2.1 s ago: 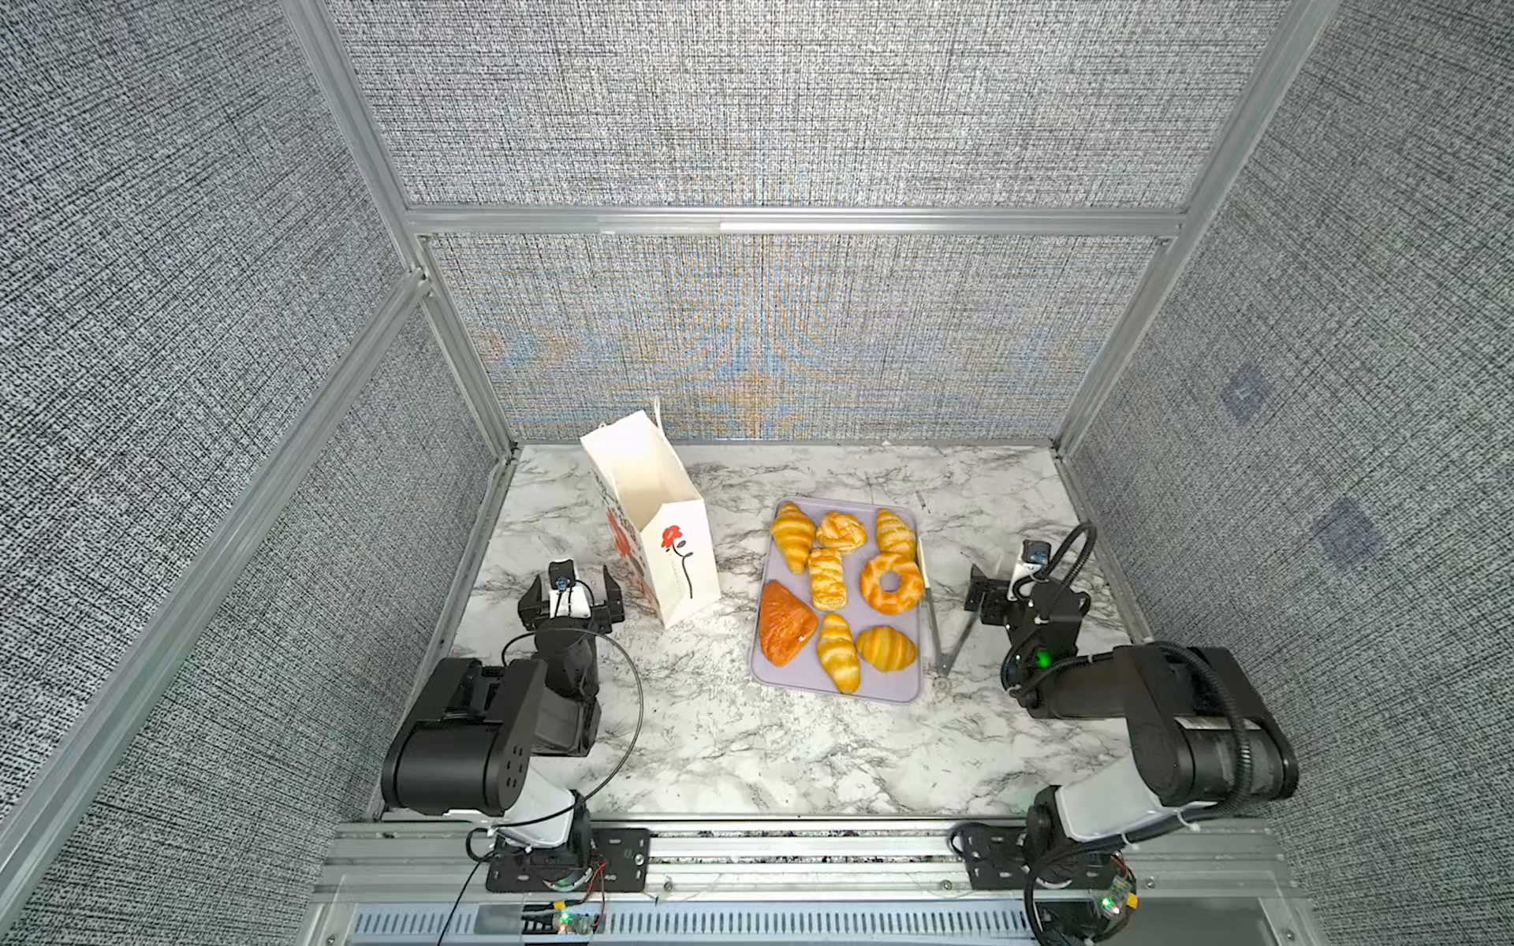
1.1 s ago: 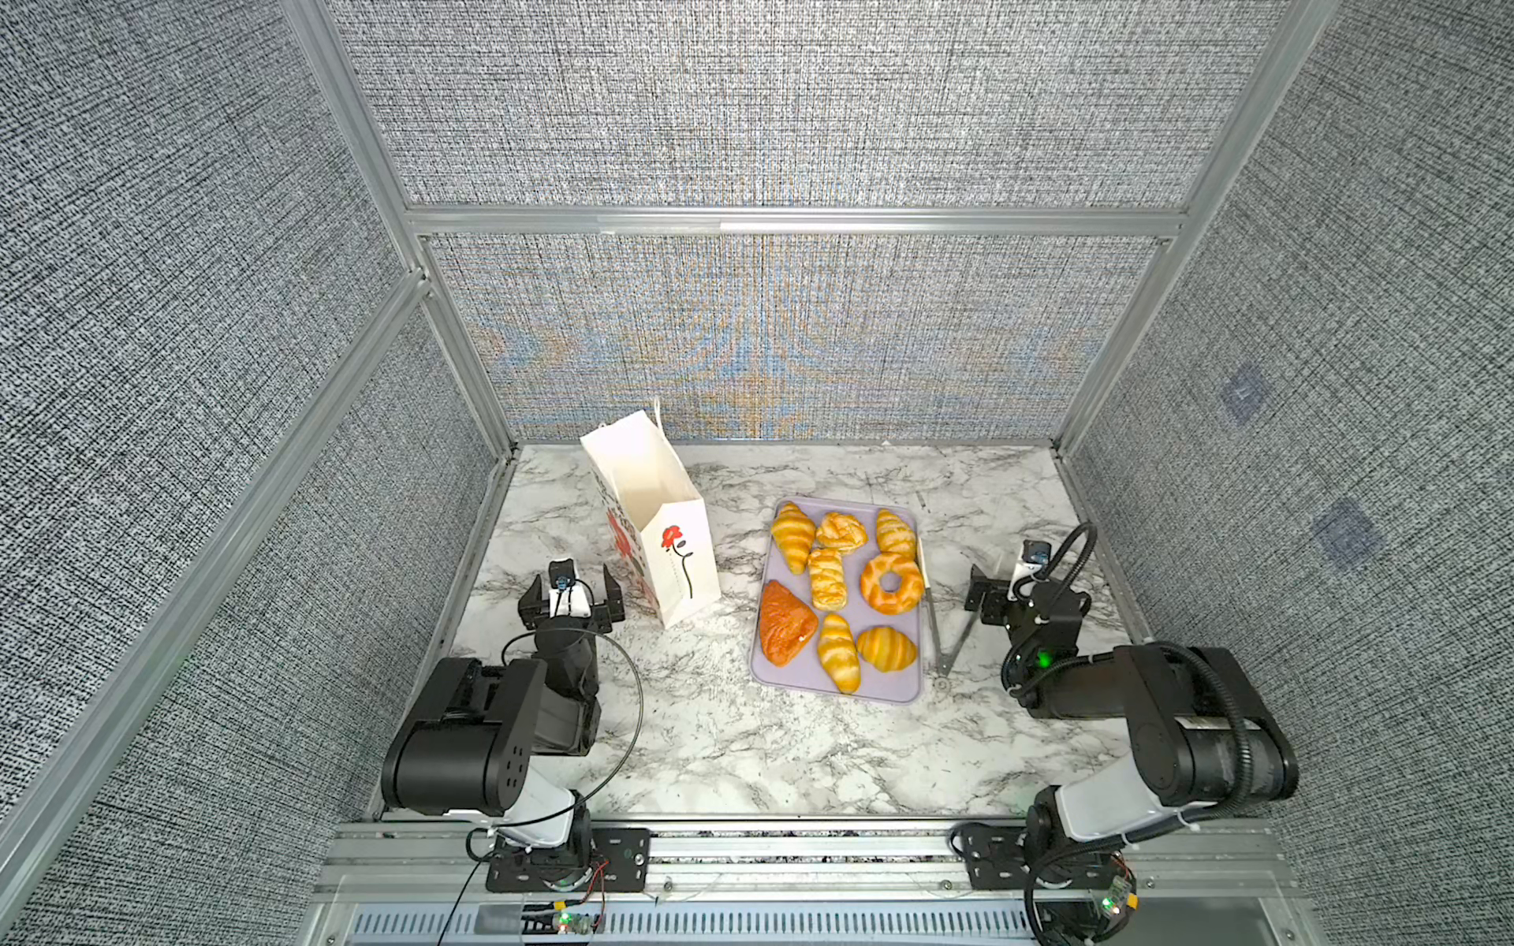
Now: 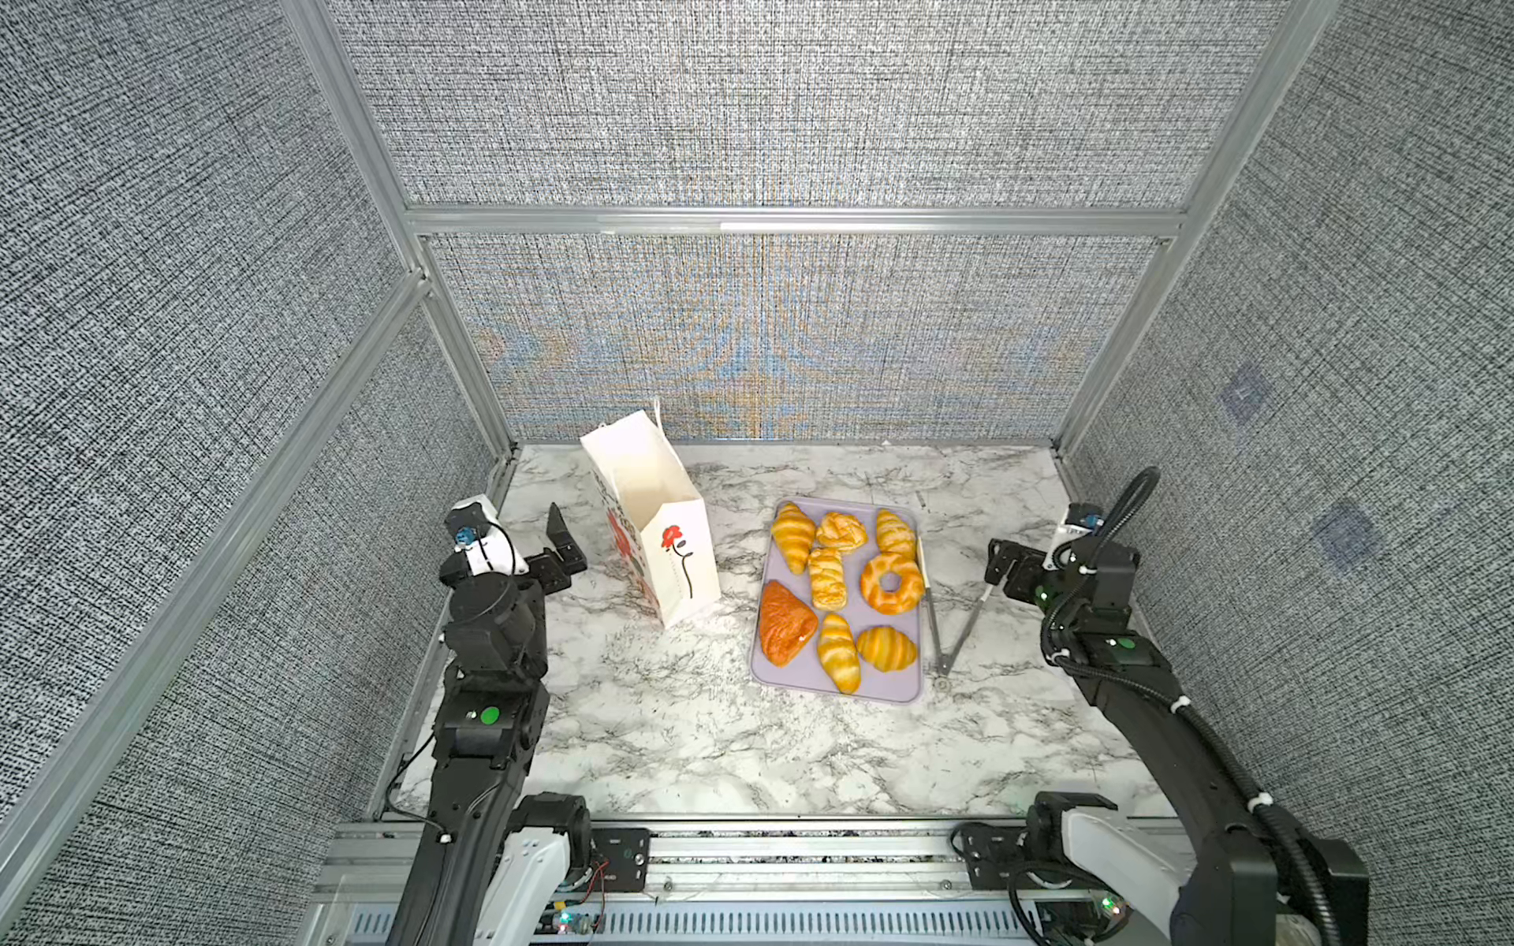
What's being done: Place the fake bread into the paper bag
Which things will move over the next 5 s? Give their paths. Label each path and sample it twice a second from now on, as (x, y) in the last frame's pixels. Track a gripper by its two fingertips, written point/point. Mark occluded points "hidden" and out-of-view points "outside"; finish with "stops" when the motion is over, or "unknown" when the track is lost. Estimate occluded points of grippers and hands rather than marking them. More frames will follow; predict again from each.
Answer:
white paper bag with rose print: (653, 518) (653, 518) (653, 518) (653, 518) (659, 517) (672, 514) (684, 511) stops
left gripper: (483, 508)/(556, 504) (558, 497)/(610, 490) (611, 491)/(643, 484) (615, 494)/(642, 487) (616, 494)/(639, 487) (629, 487)/(646, 482) (642, 481)/(652, 476) (646, 481)/(656, 477) (647, 480)/(659, 478) (640, 473)/(661, 482) (683, 485)/(705, 488)
right gripper: (993, 544)/(1041, 549) (989, 561)/(1027, 568) (989, 562)/(1024, 569) (990, 565)/(1024, 572) (991, 571)/(1022, 578) (991, 577)/(1018, 585) (991, 583)/(1013, 593) (977, 603)/(997, 610) (963, 620)/(982, 624) (958, 619)/(975, 620) (966, 598)/(982, 597)

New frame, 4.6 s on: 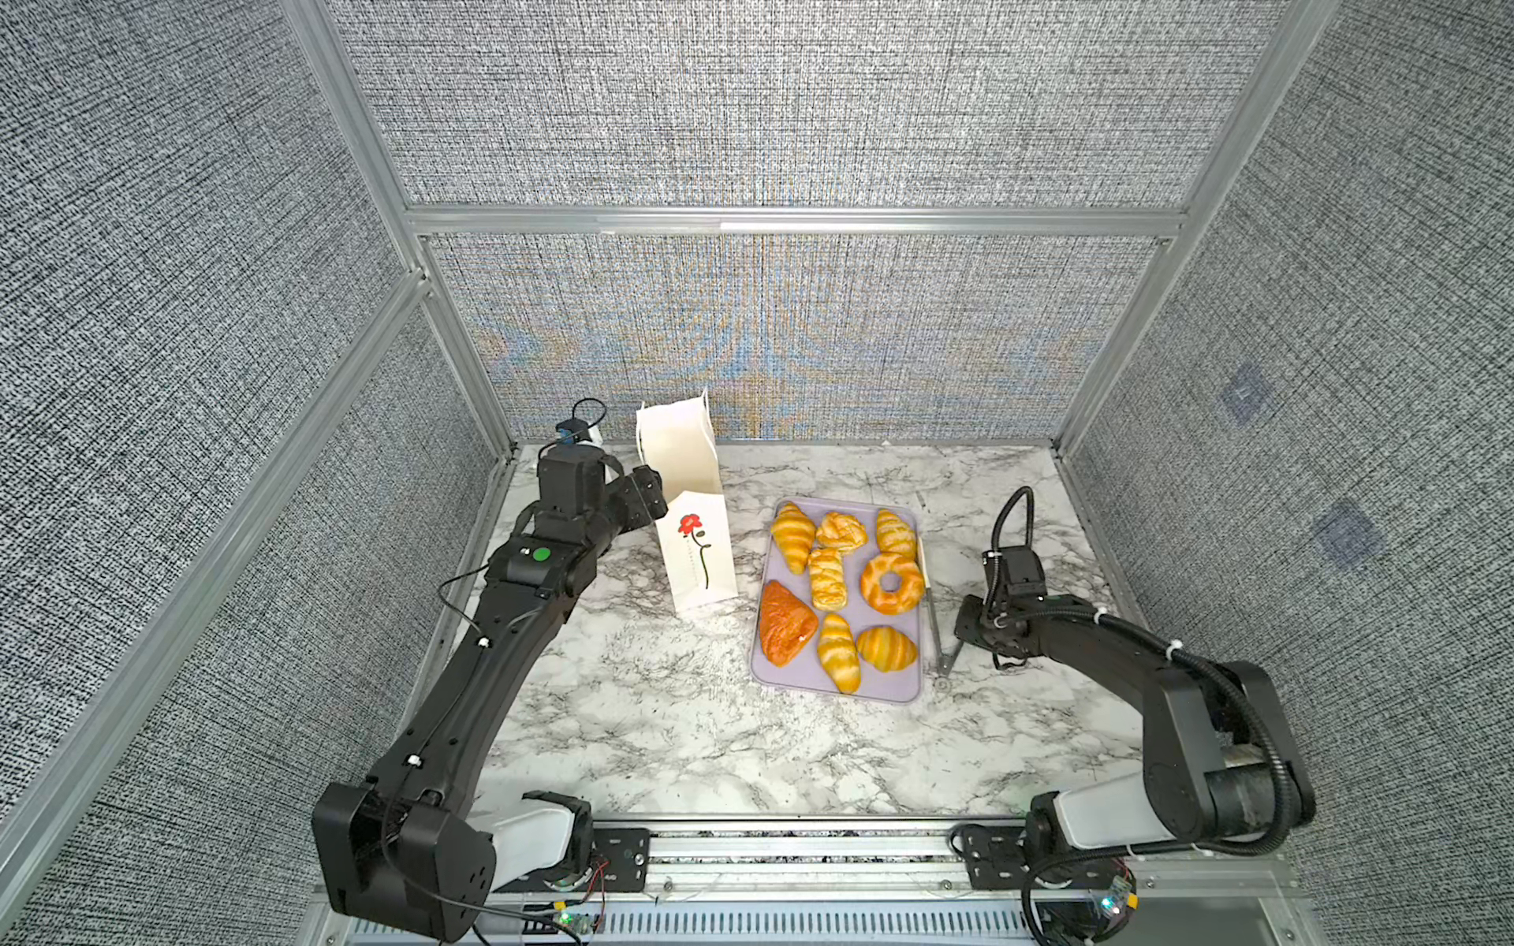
metal tongs with white tips: (951, 605) (959, 583) (968, 560) (969, 531) (948, 505) (934, 491) (927, 486) stops
left gripper: (639, 473)/(660, 482) (690, 487)/(712, 488) (742, 500)/(765, 494) (800, 514)/(826, 501) (859, 508)/(876, 497) (900, 498)/(908, 487) (916, 489)/(925, 479) stops
right gripper: (958, 617)/(975, 617) (967, 594)/(983, 594) (977, 572)/(992, 570) (977, 545)/(992, 543) (951, 523)/(966, 518) (934, 509)/(947, 503) (928, 503)/(940, 498) (928, 501)/(938, 494) (934, 504)/(940, 491) (947, 511)/(949, 495) (962, 520)/(960, 503)

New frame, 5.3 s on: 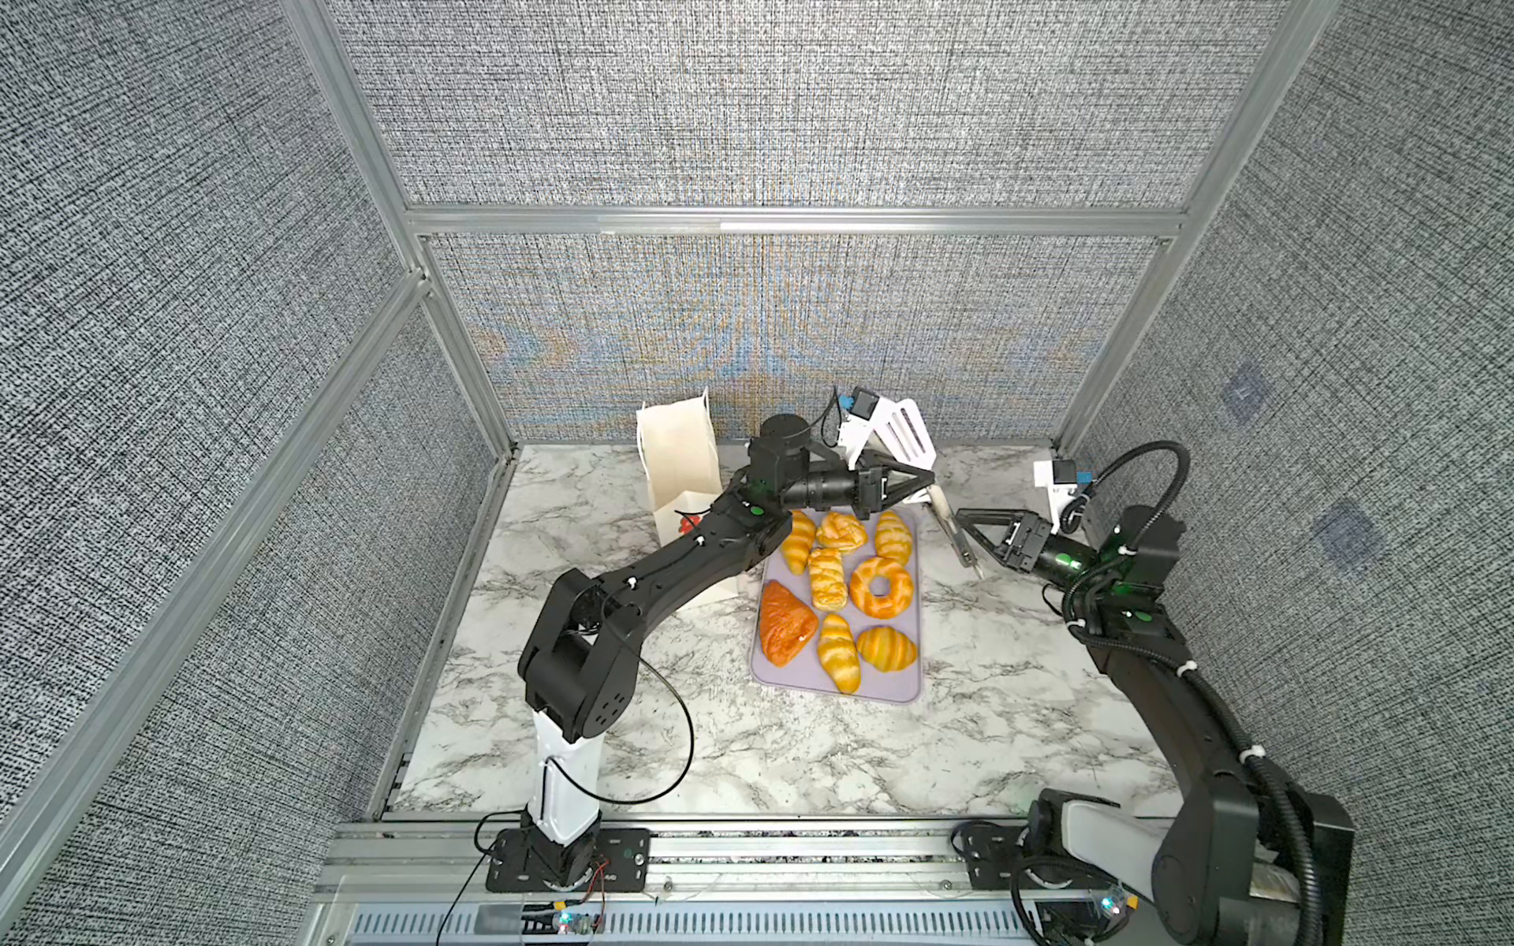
metal tongs with white tips: (934, 482) (946, 487) (953, 492) (959, 496) (962, 500) (961, 507) (970, 514) (985, 544) (989, 578) (970, 601) (942, 636)
left gripper: (930, 482)/(937, 475) (944, 487)/(951, 482) (949, 492)/(954, 488) (954, 496)/(959, 491) (957, 500)/(962, 495) (956, 509)/(961, 502) (942, 511)/(936, 492) (918, 526)/(909, 505) (877, 585)/(881, 567) (802, 643)/(817, 618) (738, 688)/(750, 650)
right gripper: (960, 527)/(958, 508) (951, 527)/(944, 508) (946, 521)/(942, 505) (942, 518)/(942, 505) (940, 520)/(942, 510) (937, 524)/(942, 517) (944, 527)/(951, 520) (954, 556)/(965, 545) (954, 589)/(968, 576) (941, 611)/(958, 597) (920, 643)/(942, 629)

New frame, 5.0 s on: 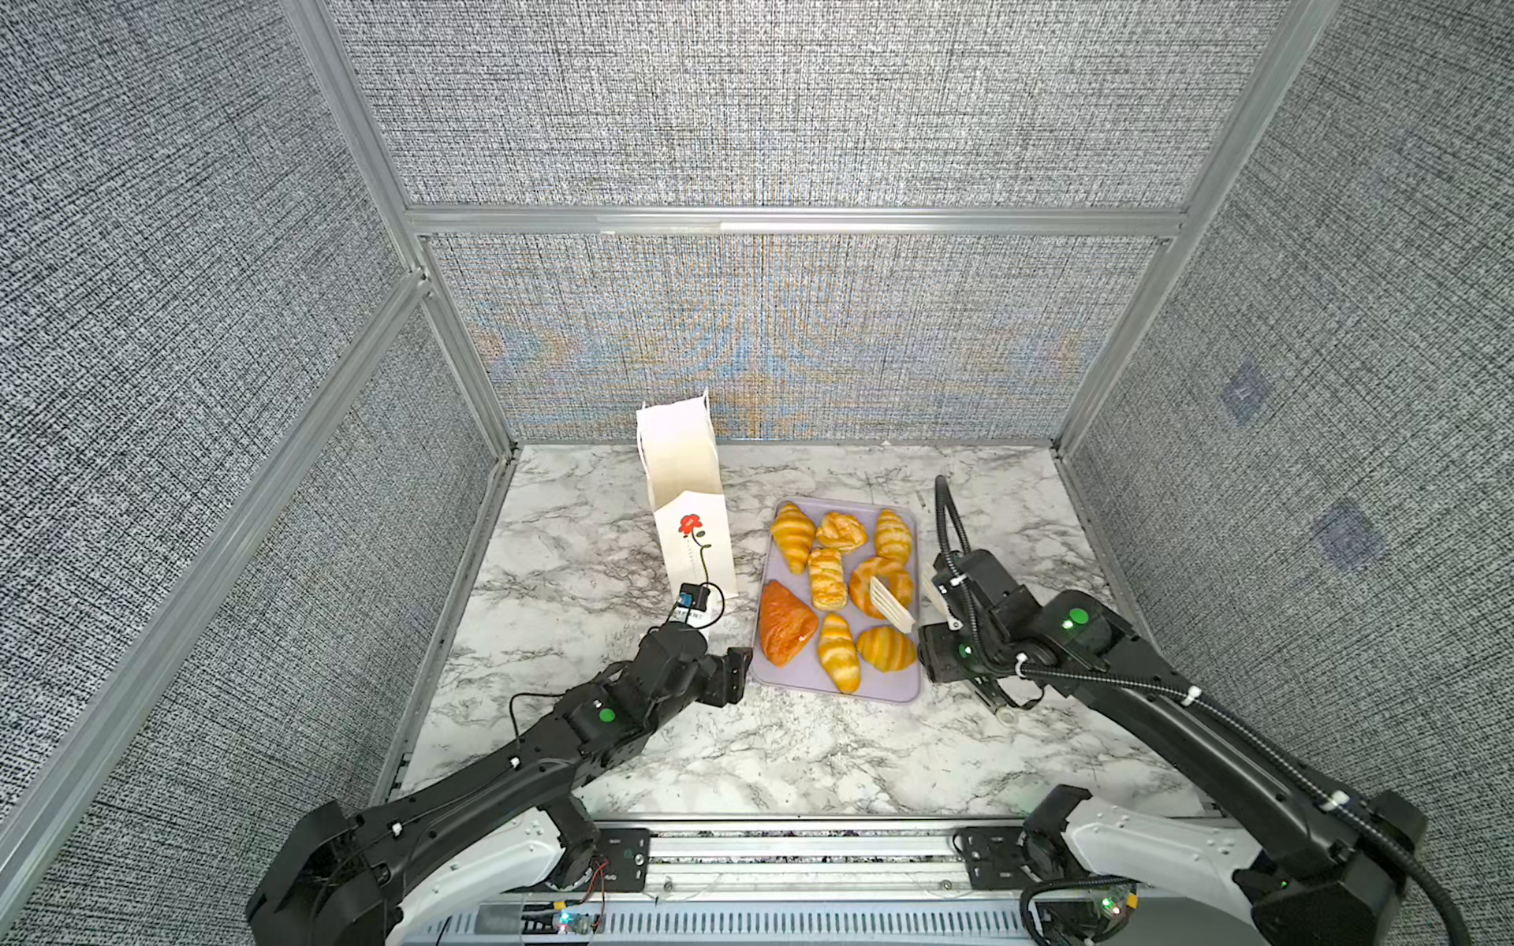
metal tongs with white tips: (942, 636) (934, 672) (930, 674) (926, 680) (928, 681) (930, 674) (927, 674) (921, 676) stops
left gripper: (738, 688)/(750, 650) (733, 707)/(743, 667) (738, 712)/(752, 672) (740, 708)/(754, 668) (740, 707)/(755, 667) (740, 709)/(754, 669) (740, 712)/(754, 672) (745, 714)/(761, 674) (751, 718)/(771, 679) (757, 722)/(781, 684) (757, 723)/(783, 684)
right gripper: (920, 643)/(942, 629) (911, 674)/(934, 660) (906, 676)/(930, 662) (900, 680)/(924, 666) (900, 679)/(924, 665) (901, 674)/(925, 660) (898, 674)/(921, 659) (891, 676)/(914, 662) stops

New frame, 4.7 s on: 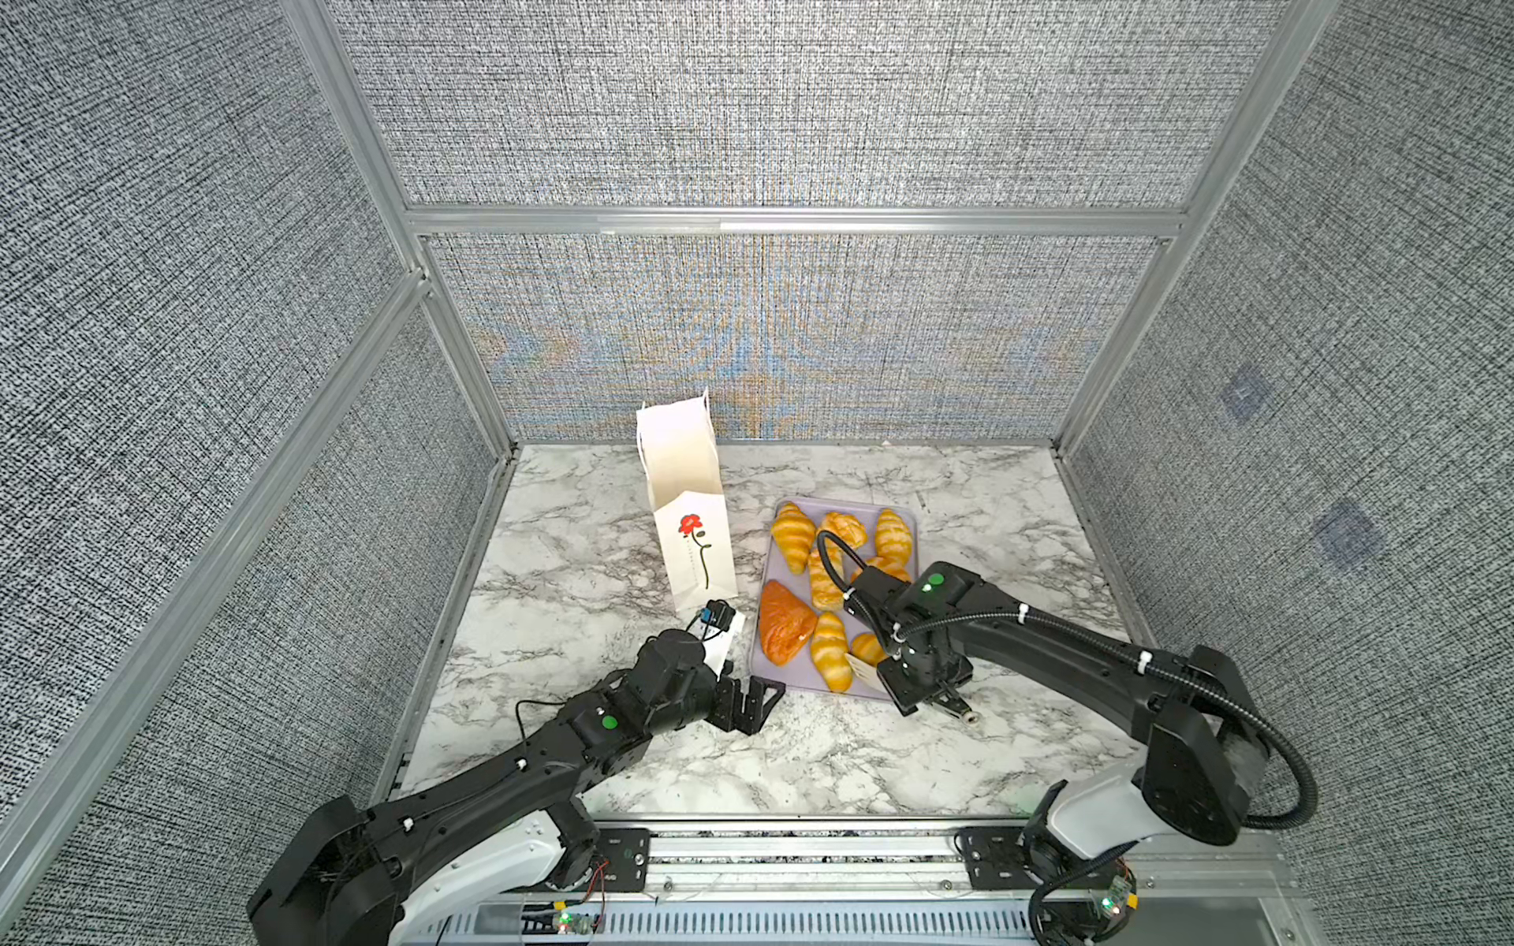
metal tongs with white tips: (913, 672) (913, 673) (918, 673) (923, 669) (917, 653) (908, 628) (886, 603) (857, 575) (820, 542) (780, 516) (762, 502)
round striped bread roll: (875, 648) (875, 650) (877, 648) (878, 640) (863, 620) (845, 591) (817, 563) (786, 532) (747, 495) (705, 456) (690, 438)
left gripper: (759, 724)/(785, 686) (756, 722)/(782, 683) (754, 720)/(780, 680) (752, 717)/(778, 676) (752, 704)/(777, 661) (762, 670)/(780, 626) (747, 645)/(759, 598) (718, 624)/(724, 575) (692, 621)/(697, 573) (686, 629)/(694, 581) (684, 634)/(695, 586)
right gripper: (882, 672)/(906, 657) (881, 673)/(904, 659) (885, 672)/(907, 658) (892, 667)/(913, 653) (891, 652)/(910, 637) (888, 630)/(903, 616) (869, 610)/(883, 595) (844, 588)/(858, 574) (809, 561)/(823, 547) (763, 531)/(777, 517) (739, 514)/(756, 499)

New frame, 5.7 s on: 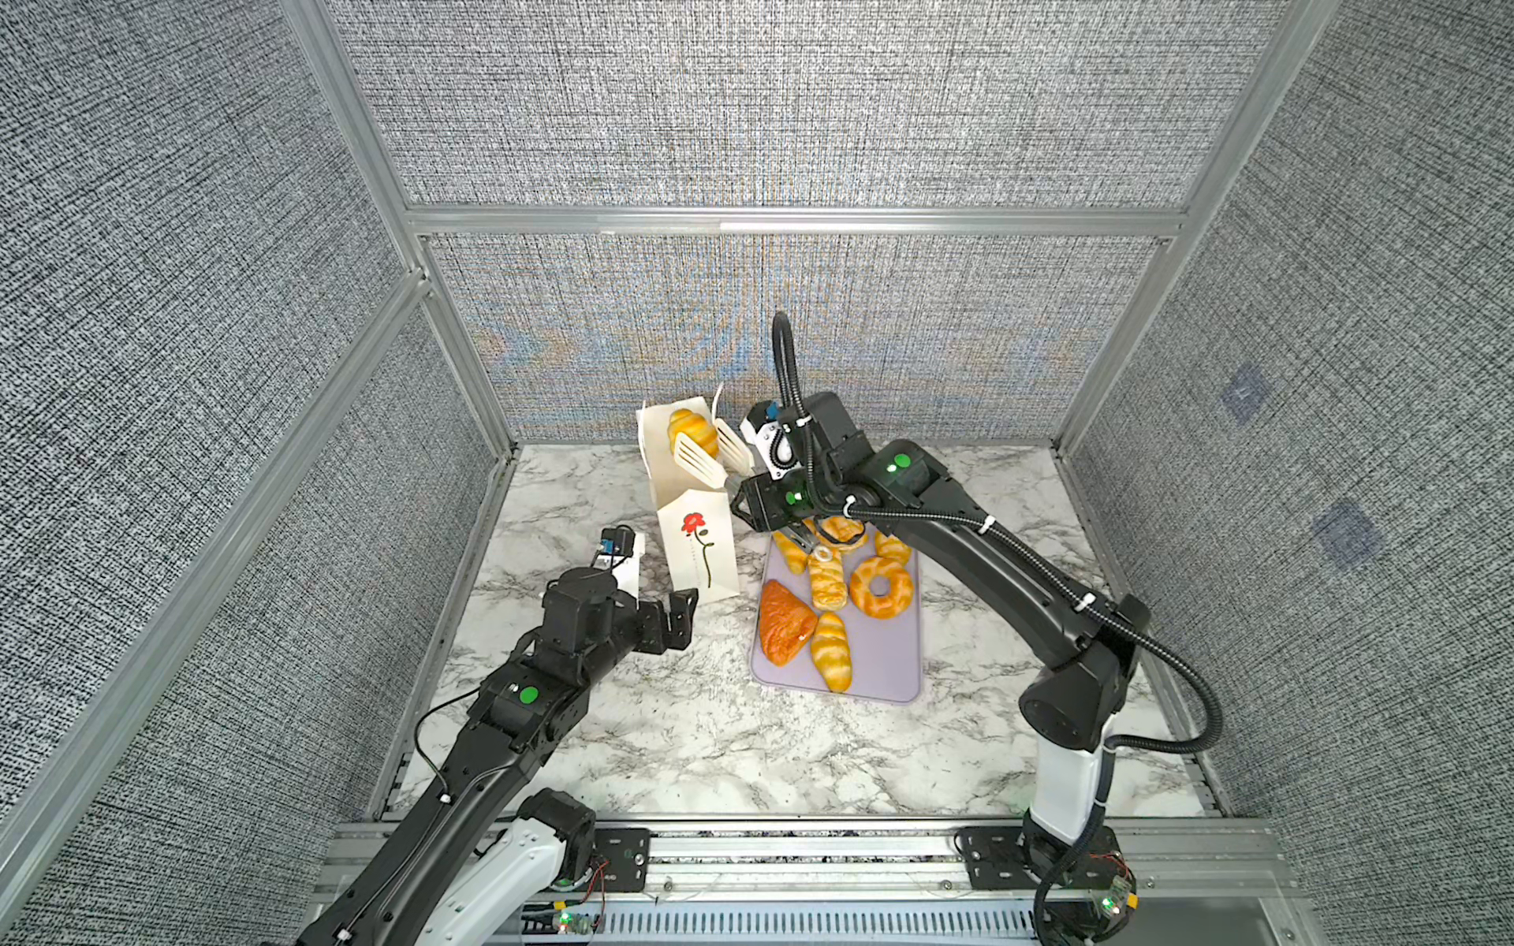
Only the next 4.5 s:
metal tongs with white tips: (757, 492) (763, 490) (791, 508) (829, 535) (868, 563) (890, 629) (879, 669) (879, 676) (890, 677) (897, 674)
left gripper: (686, 639)/(698, 591) (690, 640)/(704, 593) (693, 647)/(709, 597) (707, 655)/(726, 607) (724, 665)/(745, 617) (722, 660)/(739, 611) (722, 664)/(738, 617) (725, 668)/(741, 620) stops
right gripper: (731, 506)/(752, 490) (735, 504)/(762, 486) (762, 523)/(791, 504) (802, 551)/(831, 532) (845, 579)/(873, 561) (865, 639)/(893, 623) (853, 670)/(881, 655) (852, 675)/(879, 660) (862, 674)/(887, 660) (868, 669)/(892, 655)

